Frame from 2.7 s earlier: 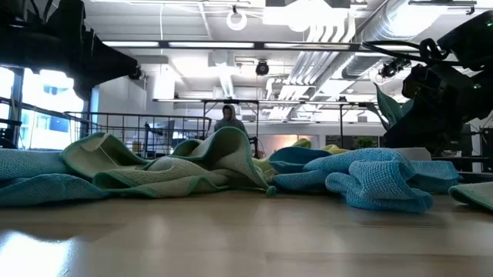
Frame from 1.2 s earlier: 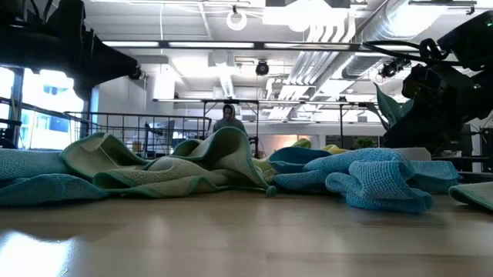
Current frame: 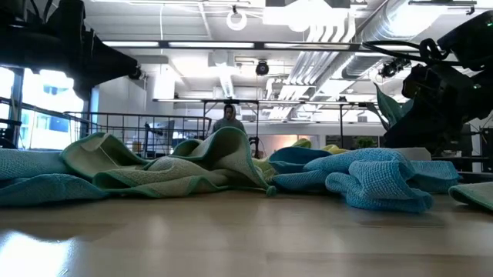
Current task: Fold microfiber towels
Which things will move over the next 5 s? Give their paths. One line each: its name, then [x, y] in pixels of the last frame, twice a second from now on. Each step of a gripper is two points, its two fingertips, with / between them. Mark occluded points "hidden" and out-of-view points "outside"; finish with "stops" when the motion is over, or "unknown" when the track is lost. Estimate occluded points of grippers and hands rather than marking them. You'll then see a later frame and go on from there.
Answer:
light green towel: [171, 165] [171, 165] [171, 165] [171, 165] [171, 166] [160, 168] [108, 178] [50, 175] [32, 172] [37, 167] [39, 167]
robot's left gripper: [136, 59]/[136, 54] [137, 42]/[136, 36] outside [170, 21]/[171, 17] [207, 78]/[209, 75] [179, 174]/[182, 173] [48, 188]/[40, 184] outside outside outside [41, 99]/[43, 89]
robot's right gripper: [384, 138]/[384, 145] [382, 136]/[382, 143] [372, 129]/[376, 136] [358, 85]/[361, 92] [344, 64]/[346, 70] [331, 81]/[333, 88] [323, 72]/[324, 81] [320, 73]/[320, 82] [318, 35]/[317, 44] [298, 55]/[299, 60] [333, 93]/[332, 98]

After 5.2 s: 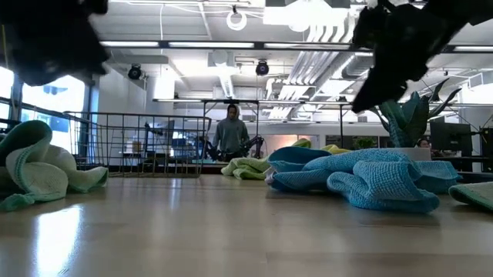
blue towel with white tag: [365, 178] [365, 178] [365, 178] [365, 178] [365, 178] [367, 178] [371, 178] [381, 179] [384, 179] [396, 180] [397, 180]
robot's left gripper: [113, 52]/[114, 39] [219, 59]/[225, 49] [259, 121]/[274, 121] [265, 158]/[281, 158] [273, 168]/[282, 167] [280, 171]/[281, 171] [282, 172]/[282, 172] [284, 174]/[284, 174] [284, 174]/[284, 174] [288, 177]/[288, 177] [288, 178]/[288, 178]
robot's right gripper: [357, 106]/[356, 112] [395, 105]/[391, 114] [385, 111]/[371, 118] [402, 161]/[392, 156] [424, 160]/[406, 157] [425, 152]/[407, 146] [433, 188]/[414, 173] [433, 169]/[416, 152] [444, 180]/[431, 167] [435, 174]/[433, 172] [439, 180]/[426, 166]

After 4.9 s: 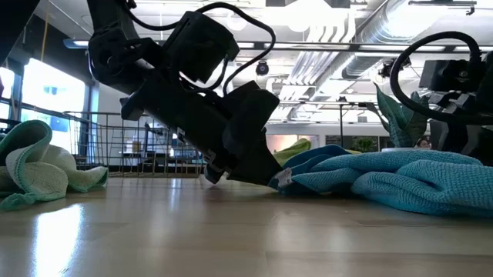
blue towel with white tag: [397, 180] [400, 181] [401, 182] [401, 182] [400, 181] [397, 178] [394, 175] [381, 161] [328, 123] [299, 101] [294, 94]
robot's left gripper: [288, 177]/[288, 177] [290, 179]/[290, 178] [290, 179]/[290, 179] [291, 180]/[291, 179] [292, 179]/[292, 179] [299, 171]/[299, 171] [304, 174]/[304, 174] [284, 99]/[284, 99] [246, 37]/[246, 37] [234, 24]/[234, 24] outside
robot's right gripper: [445, 183]/[433, 171] [434, 188]/[423, 172] [433, 191]/[426, 183] [439, 192]/[439, 191] [439, 192]/[439, 191] [433, 190]/[433, 190] [396, 167]/[396, 167] [404, 132]/[404, 132] [377, 84]/[377, 84] [356, 51]/[356, 51] [339, 16]/[339, 16]

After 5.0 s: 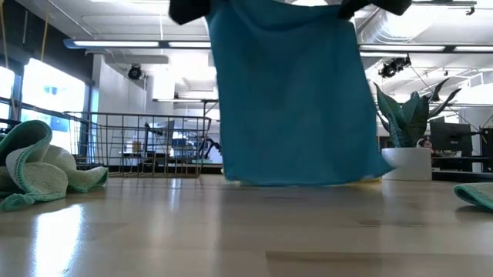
blue towel with white tag: [294, 94] [283, 88] [287, 85] [280, 92] [268, 100] [278, 99] [251, 111] [233, 117] stops
robot's left gripper: outside outside outside outside [221, 3]/[221, 3] outside outside outside stops
robot's right gripper: [339, 16]/[339, 16] [338, 19]/[338, 19] [332, 25]/[332, 25] [321, 37]/[321, 37] [316, 35]/[316, 35] [334, 36]/[334, 36] [337, 36]/[337, 36] [331, 63]/[329, 67] [294, 95]/[293, 98] [264, 58]/[265, 63] [255, 18]/[256, 26]

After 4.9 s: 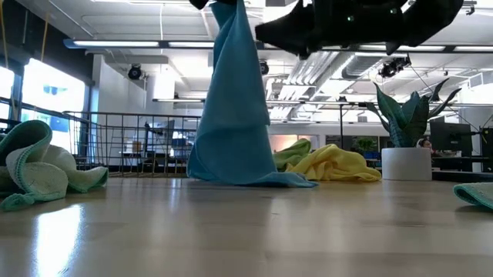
blue towel with white tag: [234, 115] [234, 115] [234, 113] [235, 112] [239, 107] [244, 103] [248, 99] [279, 95] [292, 92] [276, 91] [263, 89]
robot's right gripper: [255, 27]/[256, 34] [241, 14]/[241, 22] [243, 50]/[241, 59] [254, 66]/[250, 75] [241, 103]/[240, 107] [243, 103]/[243, 103] [311, 69]/[311, 69] outside [362, 25]/[362, 25] [342, 13]/[342, 13] [330, 11]/[330, 11]

